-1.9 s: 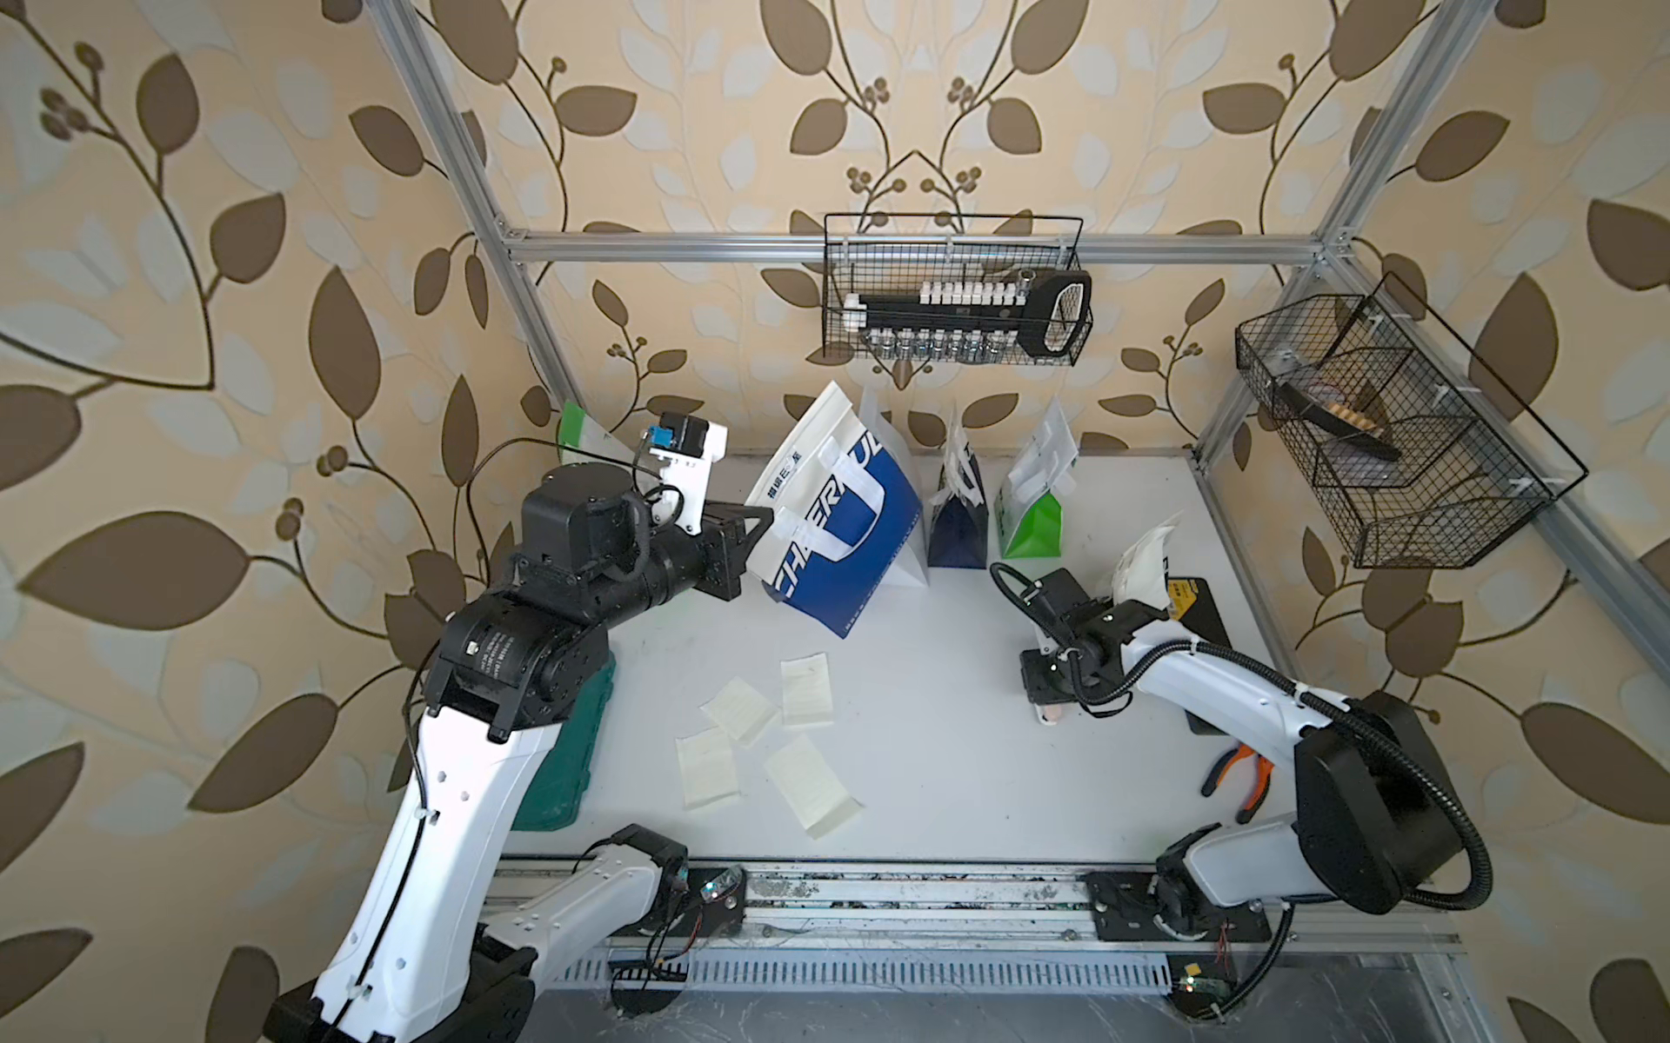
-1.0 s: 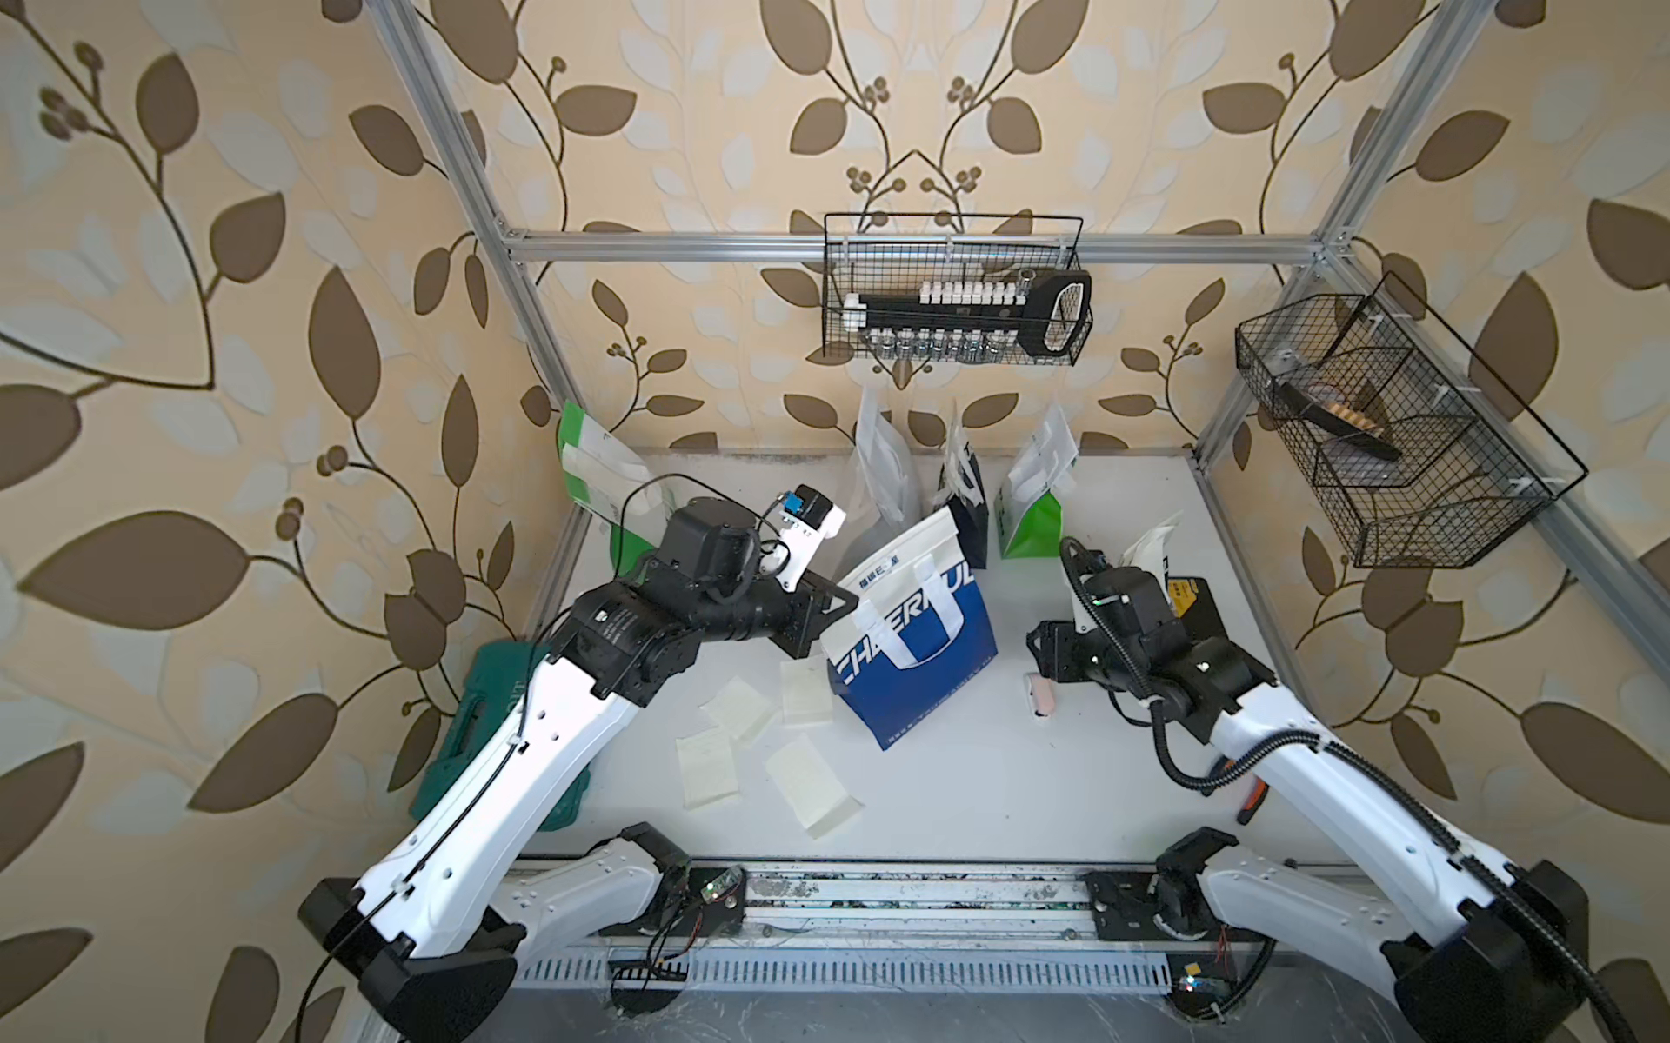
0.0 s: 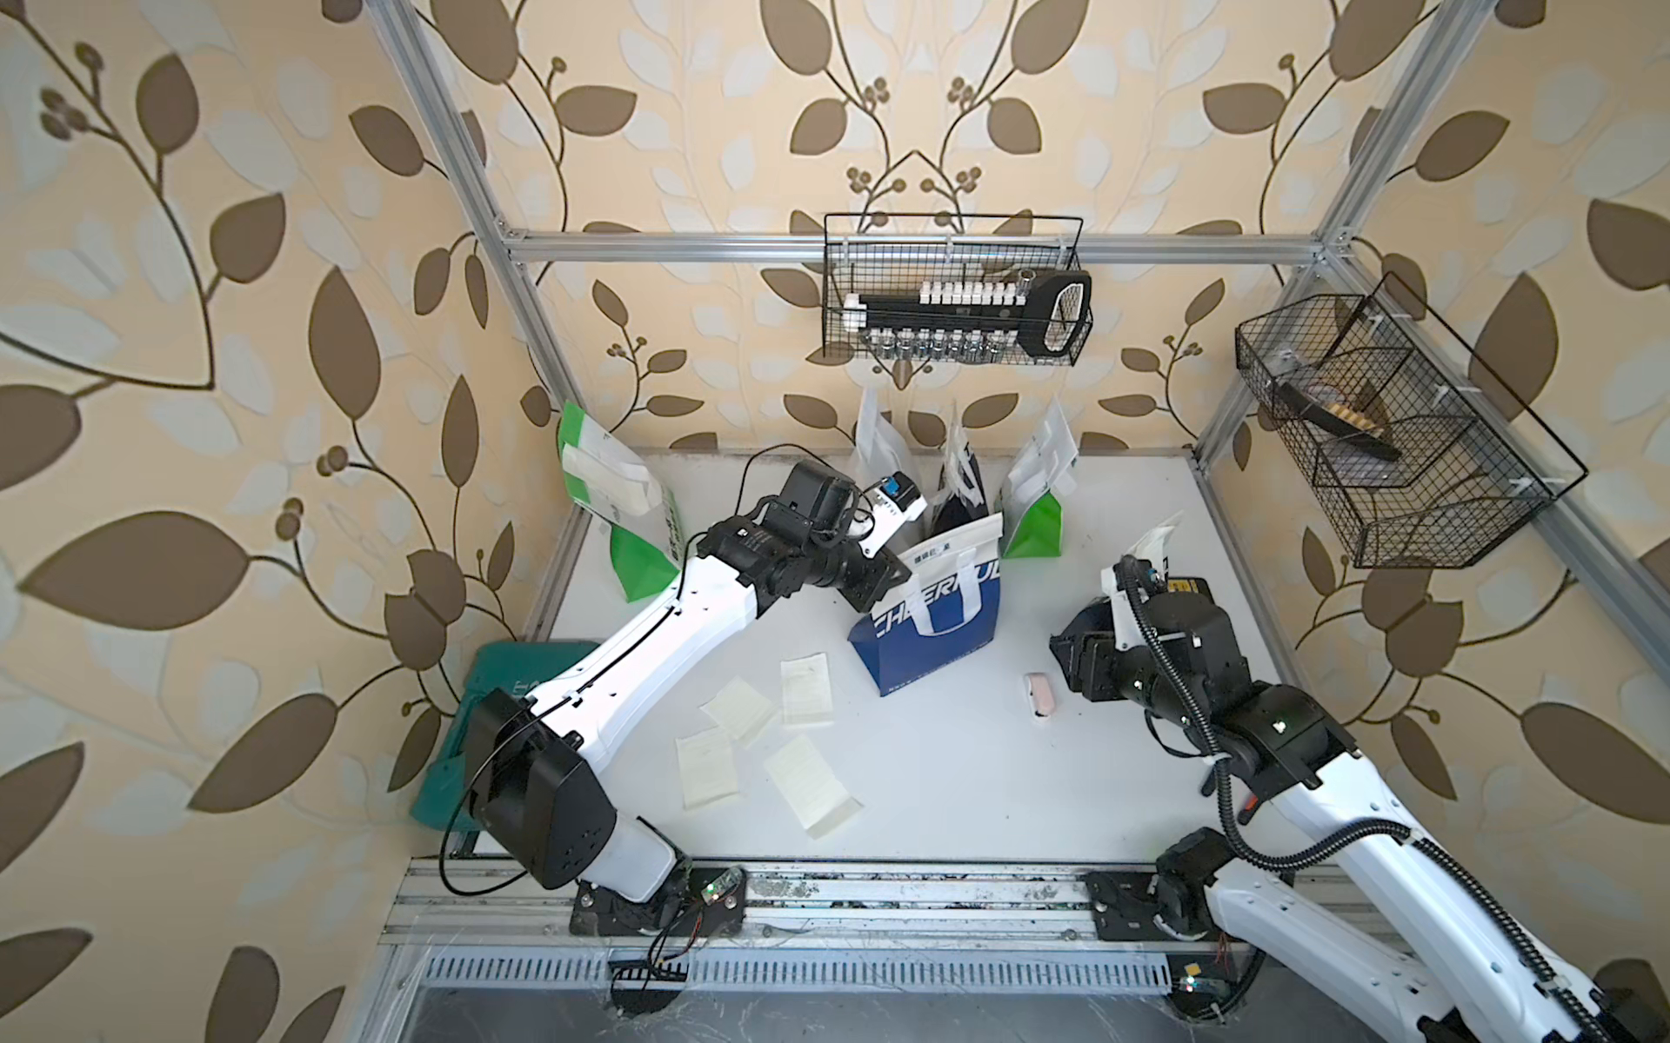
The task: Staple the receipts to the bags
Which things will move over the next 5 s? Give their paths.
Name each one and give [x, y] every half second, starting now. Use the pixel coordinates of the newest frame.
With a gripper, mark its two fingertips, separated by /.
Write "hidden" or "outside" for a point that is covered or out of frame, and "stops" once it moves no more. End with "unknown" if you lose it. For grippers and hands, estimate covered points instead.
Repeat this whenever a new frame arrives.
robot's left gripper: [901, 569]/[908, 576] [887, 550]/[924, 585] [808, 490]/[875, 535] [638, 564]/[715, 593] [626, 594]/[697, 630] [627, 600]/[696, 639] [630, 602]/[699, 644] [634, 603]/[702, 648] [617, 604]/[682, 658] stops
robot's right gripper: [1052, 644]/[1093, 642] [1048, 645]/[1092, 643] [1015, 675]/[1055, 665] [851, 812]/[885, 781] [783, 777]/[817, 752] [789, 765]/[820, 741] [786, 763]/[797, 753] [782, 769]/[807, 744] [783, 748]/[811, 726] [786, 757]/[806, 741] [783, 754]/[785, 753]

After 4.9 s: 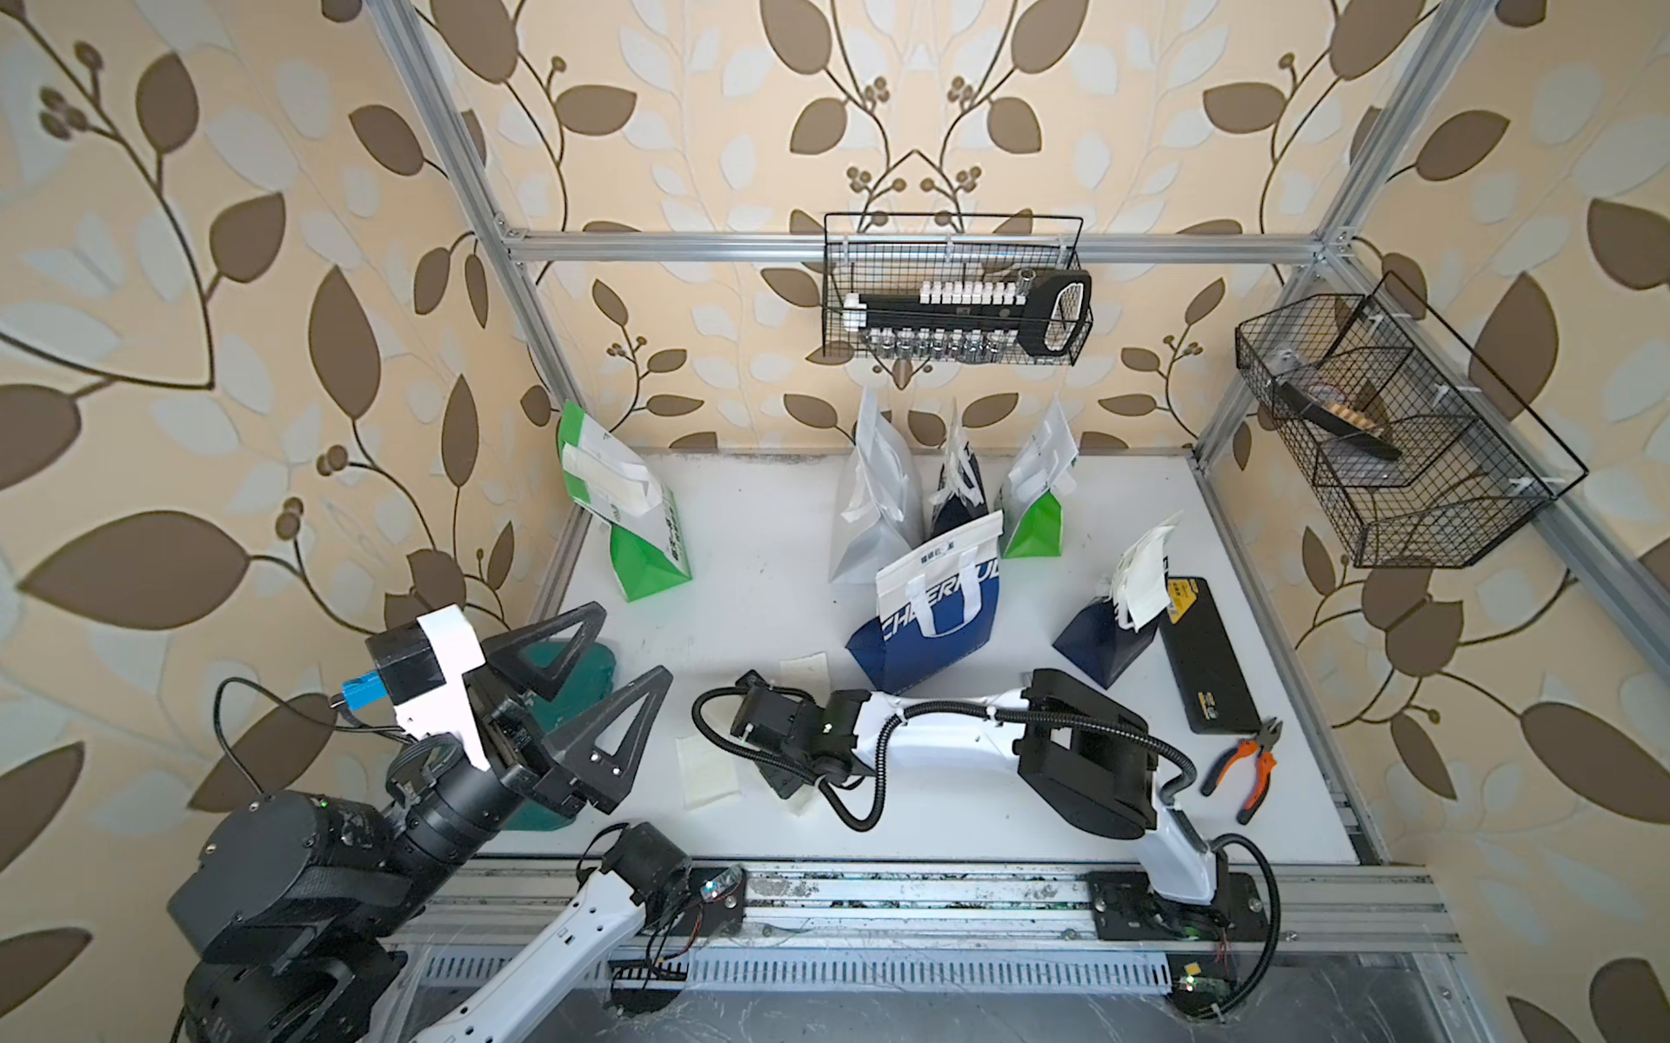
white paper receipt: [793, 767] [834, 761] [950, 688] [986, 615] [955, 610] [947, 595] stops
robot's left gripper: [611, 605]/[675, 661] [622, 598]/[687, 653] [803, 543]/[864, 581] [894, 535]/[937, 567] [906, 528]/[935, 551] [909, 535]/[932, 553] [911, 539]/[931, 554] [912, 543]/[930, 557] stops
robot's right gripper: [783, 755]/[784, 754] [803, 760]/[805, 758] [957, 658]/[959, 657] [998, 588]/[1001, 587] [962, 580]/[964, 579] [954, 562]/[956, 561] stops

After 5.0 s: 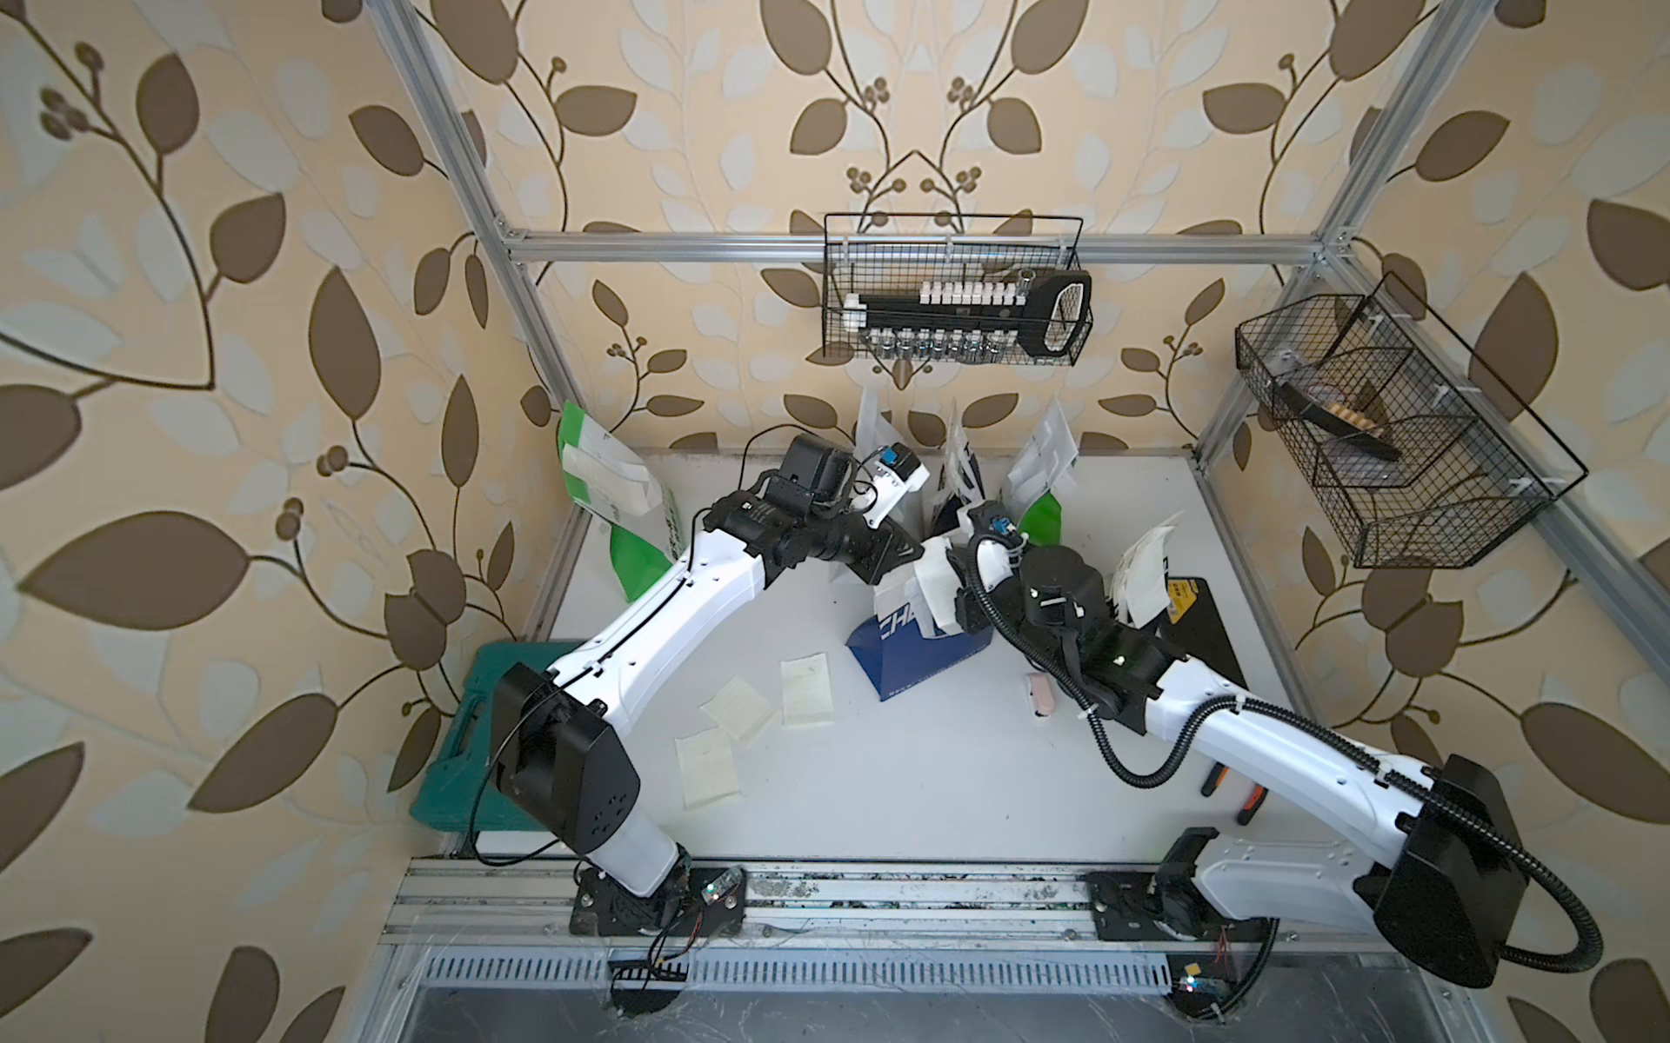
blue and white lettered bag: [929, 610] [929, 610] [908, 626] [887, 642] [871, 653] [870, 658] [871, 664] [887, 669] stops
white paper receipt: [942, 587] [945, 589] [920, 606] [894, 623] [875, 635] [873, 639] [876, 643] [886, 638] stops
small pink stapler: [1041, 694] [1041, 694] hidden hidden hidden hidden hidden hidden [866, 545] [847, 557] [846, 568]
robot's left gripper: [919, 551]/[921, 552] [920, 551]/[921, 552] [888, 566]/[889, 567] [856, 593]/[858, 594] [828, 607]/[830, 608] [828, 609]/[830, 610] [830, 618]/[832, 619] [845, 610]/[846, 610] stops
robot's right gripper: [948, 554]/[950, 553] [958, 557]/[997, 543] [1016, 613]/[1056, 610] [1012, 695]/[1055, 693] [1018, 693]/[1055, 689] [1023, 685]/[1040, 683] [999, 630]/[1016, 627] [908, 543]/[925, 538] [858, 522]/[873, 520] [836, 539]/[852, 537] [833, 548]/[849, 544]

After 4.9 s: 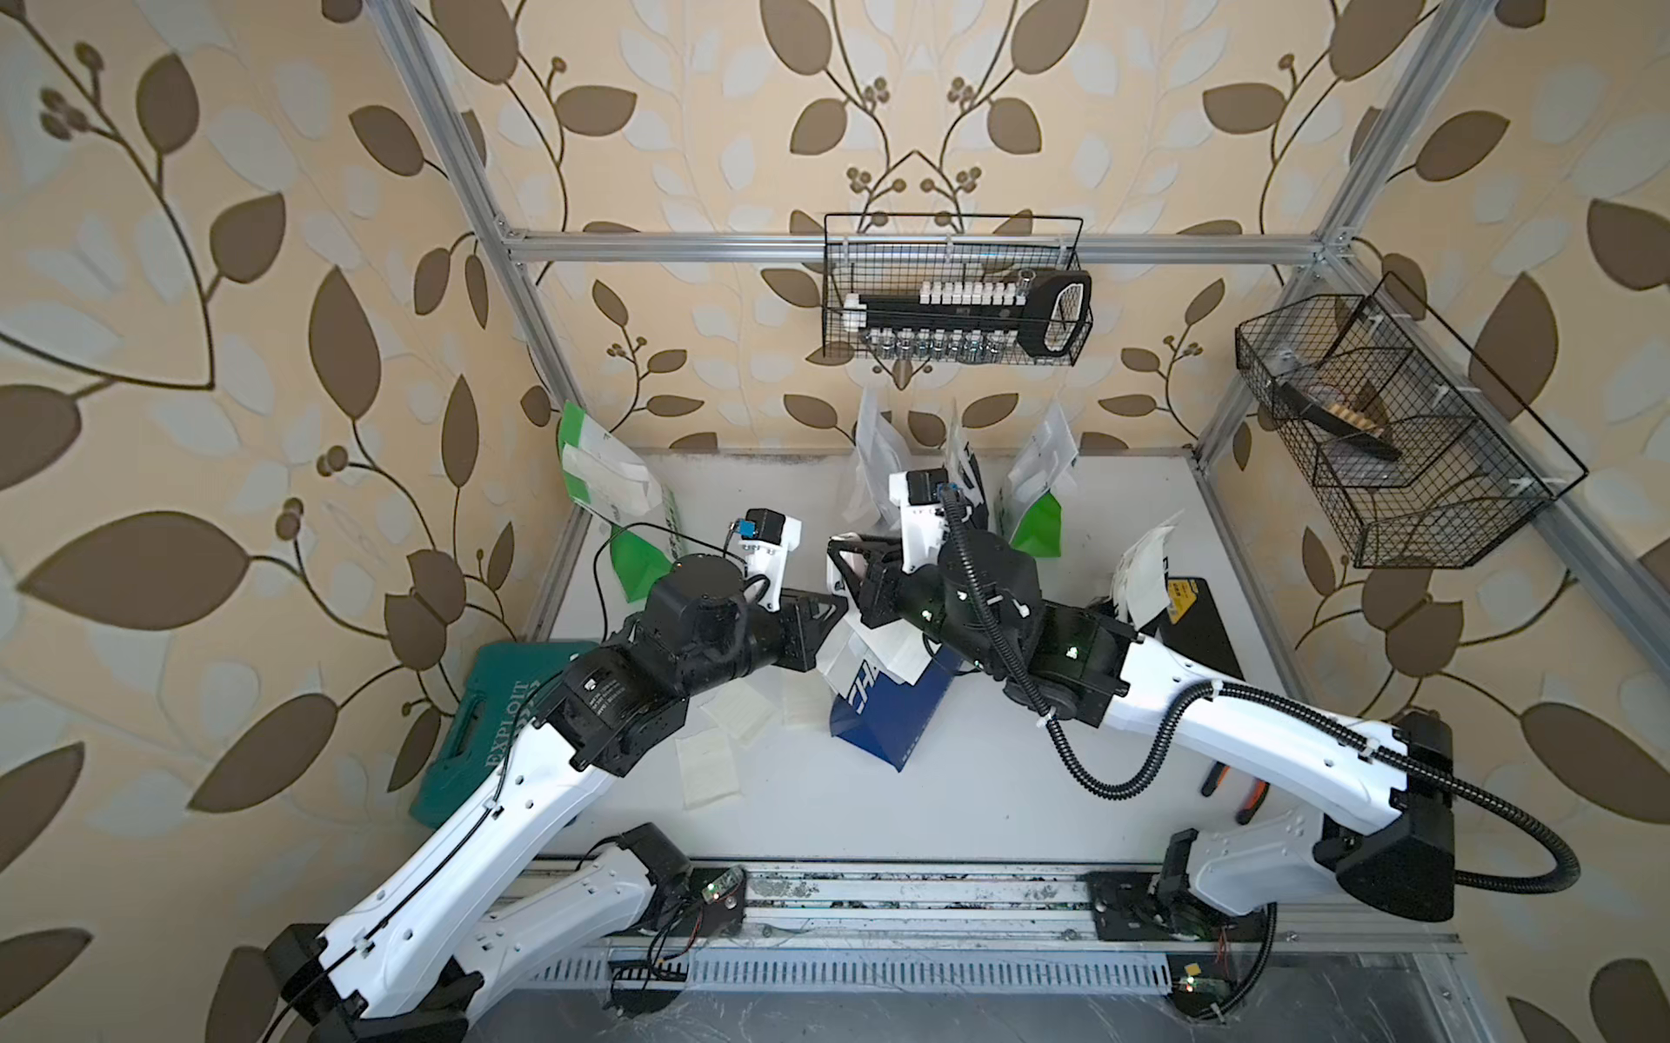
blue and white lettered bag: [895, 665] [898, 662] [901, 659] [906, 669] [918, 719] [918, 735] [913, 720] [909, 705] [902, 683] [895, 664] [893, 668]
white paper receipt: [887, 626] [892, 636] [897, 646] [904, 666] [919, 716] [920, 730] [915, 714] [910, 698] [904, 674] [899, 651] [901, 649]
small pink stapler: [843, 566] [859, 579] [874, 592] [893, 613] [916, 661] [918, 672] [913, 658] [909, 643] [901, 618] [894, 587] [892, 575]
robot's left gripper: [840, 601]/[842, 601] [837, 604]/[838, 604] [847, 612]/[848, 613] [870, 627]/[871, 629] [884, 666]/[885, 668] [886, 679]/[886, 681] [882, 680]/[883, 682] [882, 668]/[882, 670] [869, 623]/[870, 625] [868, 602]/[870, 603] [868, 601]/[869, 602]
robot's right gripper: [832, 546]/[849, 543] [839, 560]/[856, 555] [849, 586]/[884, 573] [925, 620]/[968, 579] [930, 677]/[946, 608] [913, 706]/[910, 636] [910, 702]/[905, 657] [899, 683]/[899, 632] [927, 596]/[955, 543] [877, 596]/[913, 558] [872, 581]/[887, 568]

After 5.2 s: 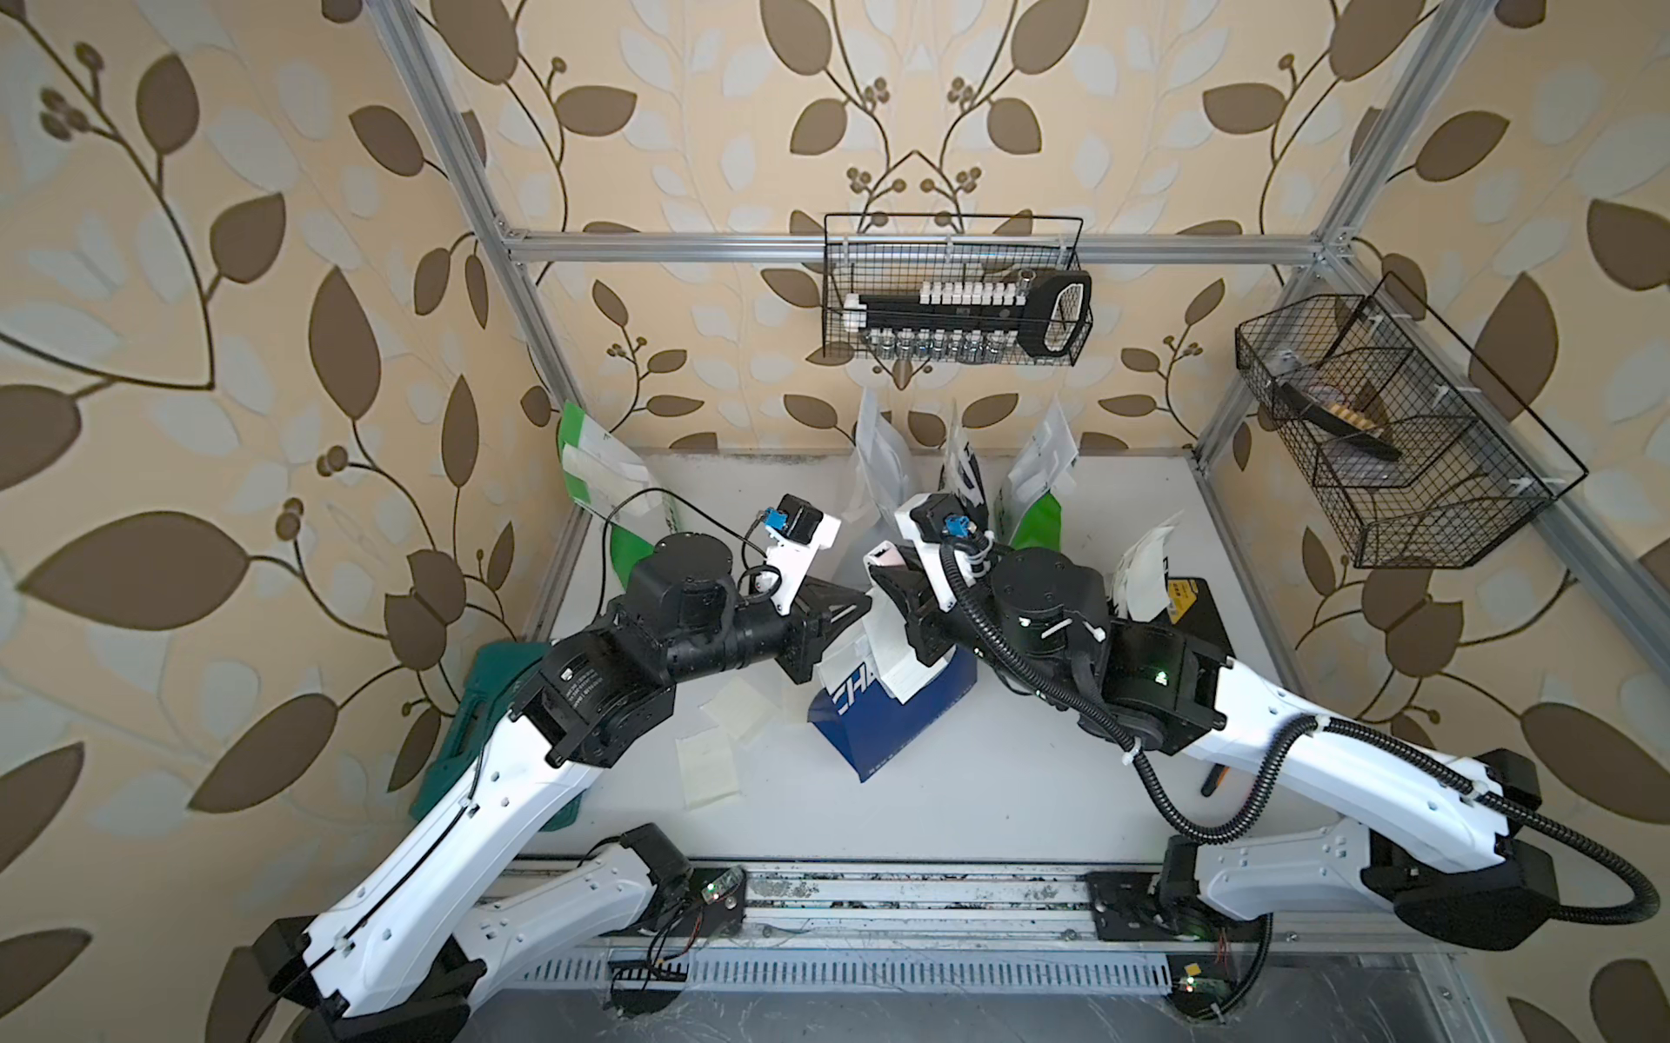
blue and white lettered bag: [892, 670] [852, 653] [752, 617] [724, 541] [735, 513] [742, 498] stops
white paper receipt: [903, 647] [866, 625] [775, 577] [756, 510] [752, 470] [752, 460] stops
small pink stapler: [890, 568] [962, 516] [1013, 537] [1036, 552] [1034, 563] [1033, 568] [1027, 592] [1024, 651] [1031, 681] [1033, 694] hidden
robot's left gripper: [867, 601]/[869, 602] [827, 589]/[829, 590] [745, 554]/[748, 555] [731, 467]/[733, 467] [714, 438]/[716, 438] [696, 427]/[719, 420] [672, 424]/[733, 405] [642, 400]/[706, 372] [683, 534]/[733, 502] [684, 548]/[735, 515] [687, 531]/[741, 505]
robot's right gripper: [876, 567]/[890, 556] [957, 510]/[975, 503] [1002, 540]/[1019, 534] [1023, 551]/[1040, 545] [1022, 565]/[1039, 560] [1023, 568]/[1040, 562] [1014, 586]/[1030, 580] [1016, 645]/[1030, 644] [1018, 685]/[1032, 684] [1010, 683]/[1047, 678] [893, 667]/[932, 647]

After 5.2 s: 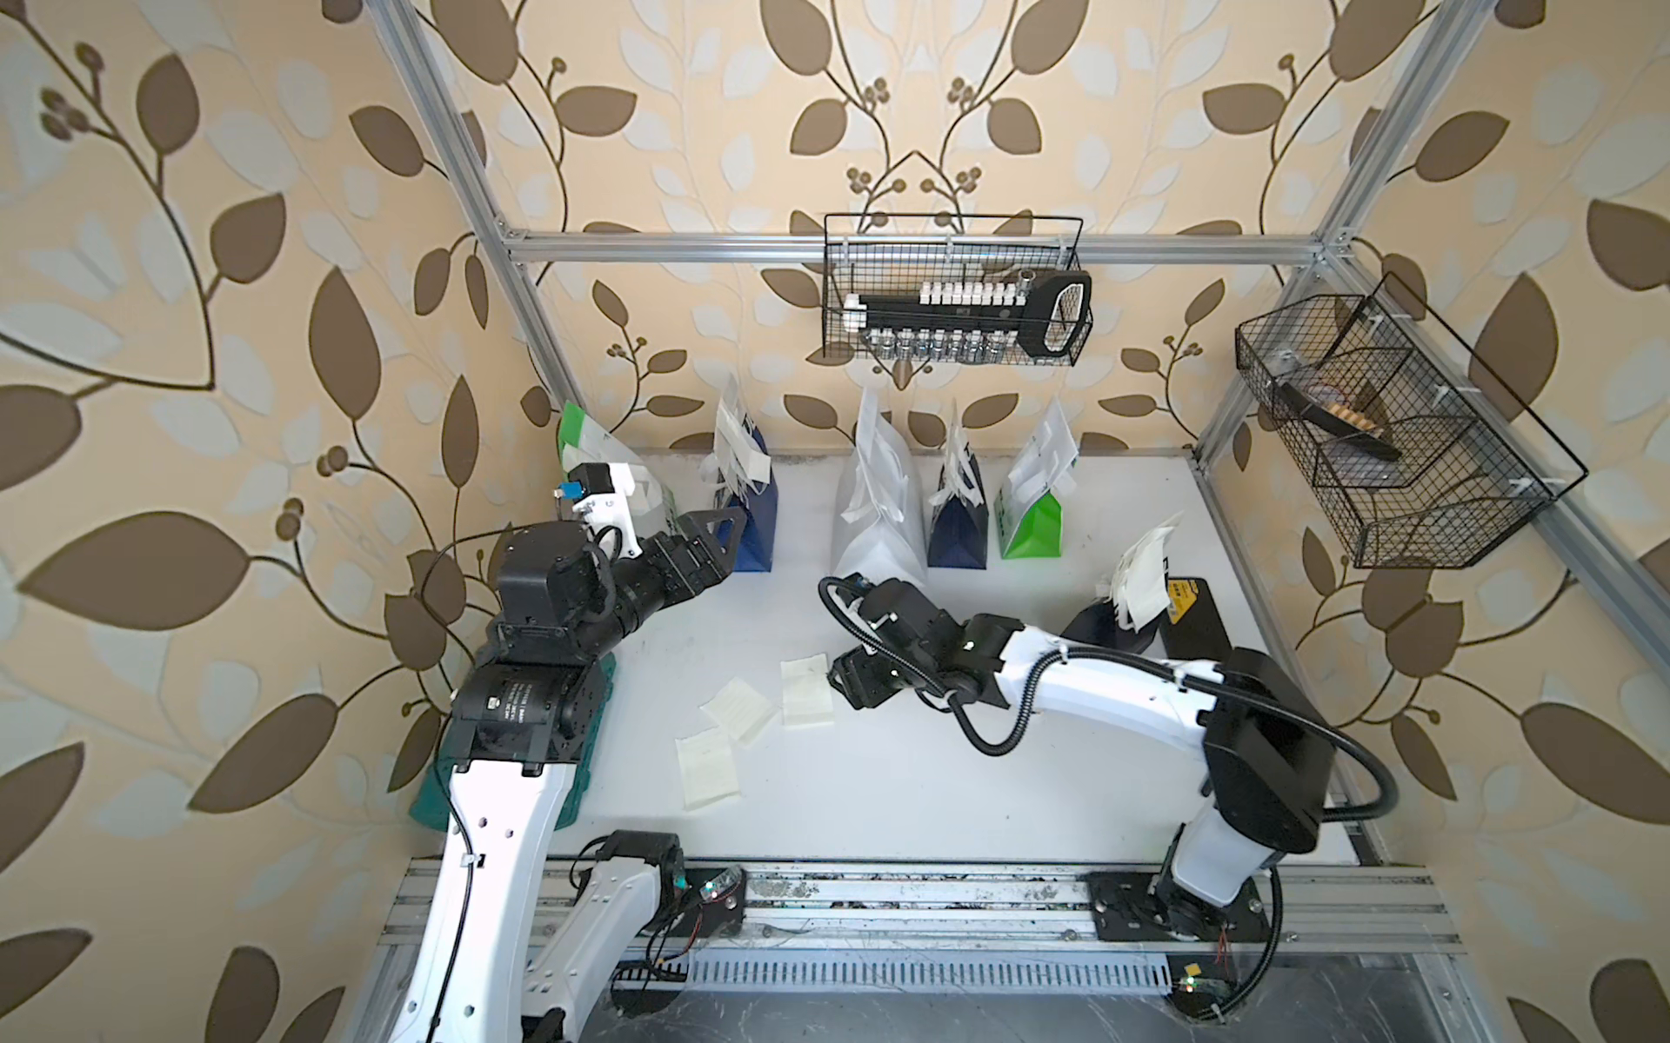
white paper receipt: [806, 691] [806, 691] [805, 695] [815, 692] [863, 684] [933, 678] [968, 672] [981, 668] [999, 668] [1003, 675] [952, 714]
plain white bag: [879, 501] [879, 501] [879, 501] [879, 501] [879, 501] [879, 501] [870, 502] [853, 503] [853, 511] [905, 650] [913, 675]
robot's left gripper: [684, 539]/[739, 514] [693, 550]/[746, 525] [696, 550]/[749, 526] [699, 550]/[752, 526] [787, 525]/[843, 516] [822, 469]/[867, 462] [850, 473]/[869, 470] [845, 471]/[847, 471] [812, 505]/[814, 505] [860, 619]/[861, 620] [864, 632]/[874, 645]
robot's right gripper: [831, 678]/[867, 656] [821, 678]/[851, 667] [809, 669]/[828, 663] [816, 665]/[818, 664] [887, 648]/[889, 648] [965, 659]/[967, 658] [988, 655]/[990, 654] [998, 651]/[1000, 650] [1016, 651]/[1018, 650] [1025, 658]/[1026, 657] [966, 672]/[967, 671]

